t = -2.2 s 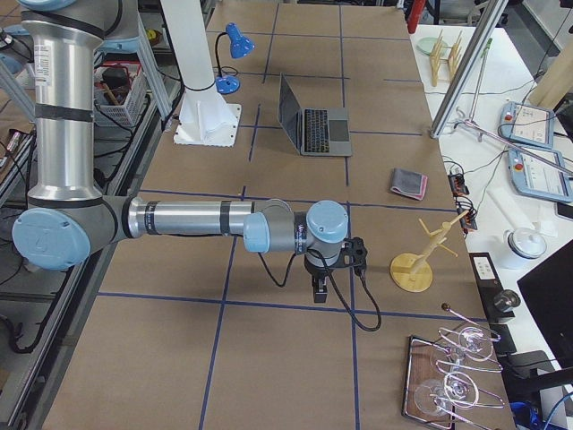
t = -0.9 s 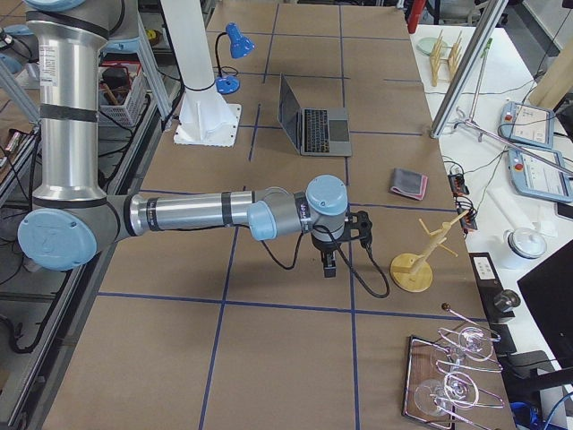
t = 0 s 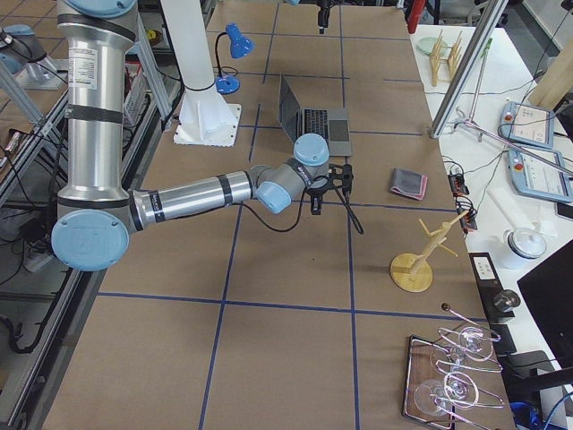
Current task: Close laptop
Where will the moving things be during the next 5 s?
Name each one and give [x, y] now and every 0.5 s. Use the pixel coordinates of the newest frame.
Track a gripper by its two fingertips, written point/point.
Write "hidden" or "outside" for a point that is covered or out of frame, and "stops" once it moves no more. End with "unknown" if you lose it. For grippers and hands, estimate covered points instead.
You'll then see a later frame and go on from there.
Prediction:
robot's left gripper: [326, 30]/[322, 36] [311, 52]/[310, 55] [298, 70]/[298, 70] [285, 78]/[285, 78] [279, 82]/[279, 82] [276, 79]/[276, 79] [274, 77]/[274, 77] [274, 77]/[274, 77] [274, 77]/[274, 77] [275, 77]/[275, 77] [279, 76]/[279, 76]
robot's right gripper: [319, 191]/[318, 211] [300, 164]/[298, 176] [280, 155]/[279, 159] [257, 154]/[257, 154] [253, 149]/[253, 149] [255, 144]/[255, 144] [257, 139]/[257, 139] [262, 133]/[262, 133] [266, 125]/[266, 125] [277, 122]/[277, 122] [283, 120]/[283, 120]

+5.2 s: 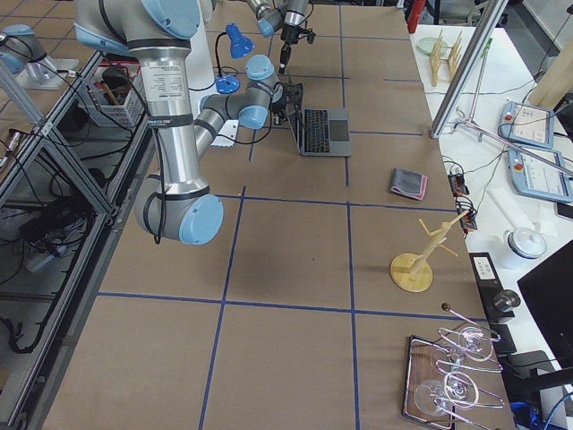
robot's left gripper: [281, 76]/[281, 75] [289, 74]/[289, 74] [298, 77]/[298, 77] [306, 77]/[306, 77] [312, 79]/[312, 79] [317, 82]/[317, 82] [325, 89]/[325, 89] [335, 100]/[335, 100] [338, 108]/[338, 108] [339, 107]/[339, 107] [341, 85]/[343, 91]
robot's right gripper: [285, 120]/[285, 120] [290, 121]/[290, 121] [296, 122]/[296, 122] [304, 119]/[304, 119] [315, 119]/[315, 119] [329, 121]/[329, 121] [337, 128]/[337, 128] [342, 134]/[342, 134] [343, 142]/[343, 142] [344, 139]/[343, 140] [350, 146]/[347, 157]

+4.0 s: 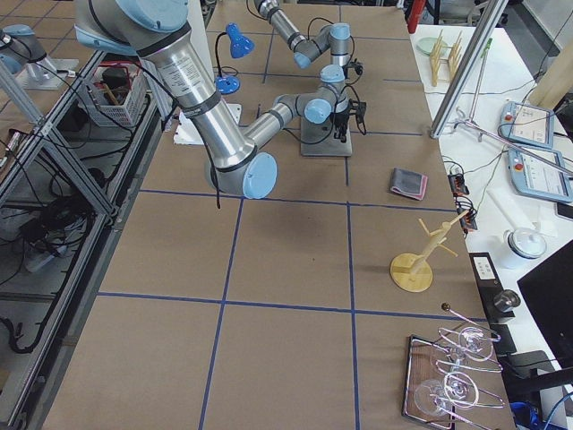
robot's left gripper: [338, 108]/[338, 108] [339, 107]/[339, 107] [341, 82]/[343, 89] [344, 41]/[342, 50] [338, 10]/[335, 18] outside/[324, 6] [314, 1]/[314, 8] stops
robot's right gripper: [343, 142]/[343, 142] [344, 139]/[343, 141] [350, 148]/[347, 159] [357, 190]/[358, 210] [348, 242]/[353, 269] [321, 267]/[319, 298] [314, 267]/[310, 298] [310, 270]/[308, 301] stops

